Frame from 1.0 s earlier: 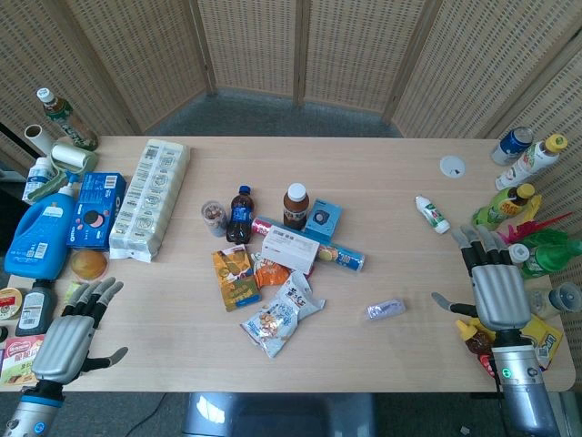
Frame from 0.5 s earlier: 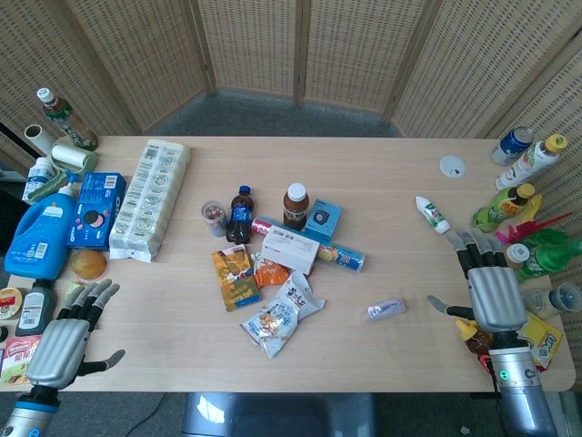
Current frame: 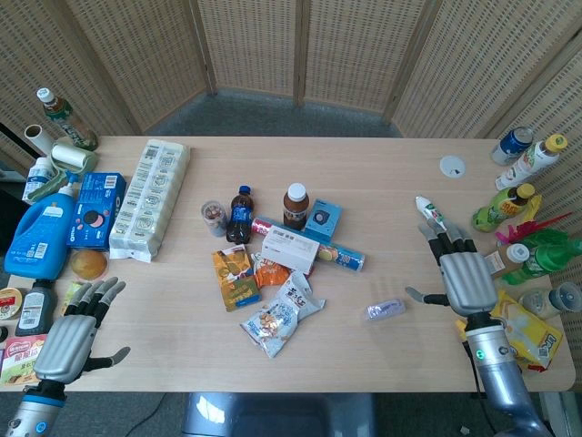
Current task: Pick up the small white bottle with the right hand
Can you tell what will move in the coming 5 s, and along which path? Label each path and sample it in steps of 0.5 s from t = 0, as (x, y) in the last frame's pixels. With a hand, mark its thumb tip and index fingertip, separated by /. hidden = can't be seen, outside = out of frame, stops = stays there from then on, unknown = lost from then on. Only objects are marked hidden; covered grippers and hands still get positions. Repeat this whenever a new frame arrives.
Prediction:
small white bottle: (433, 214) hidden hidden hidden (433, 214) (433, 214) (430, 220) (422, 236) (423, 231) (420, 219) (437, 211)
left robot hand: (129, 349)/(125, 283) (130, 347)/(126, 282) (132, 347)/(129, 282) (135, 348)/(132, 282) (137, 349)/(135, 283) (133, 351)/(130, 285) (128, 353)/(125, 287) (127, 353)/(124, 287) (129, 352)/(126, 286) (134, 356)/(132, 290) (129, 362)/(126, 296)
right robot hand: (406, 289)/(420, 226) (386, 252)/(394, 192) (382, 230)/(392, 177) (396, 226)/(411, 178) (409, 231)/(429, 187) (410, 233)/(431, 192) (410, 238)/(425, 196) (410, 241)/(420, 214) (414, 234)/(413, 213) (406, 223)/(416, 200) (418, 215)/(435, 190)

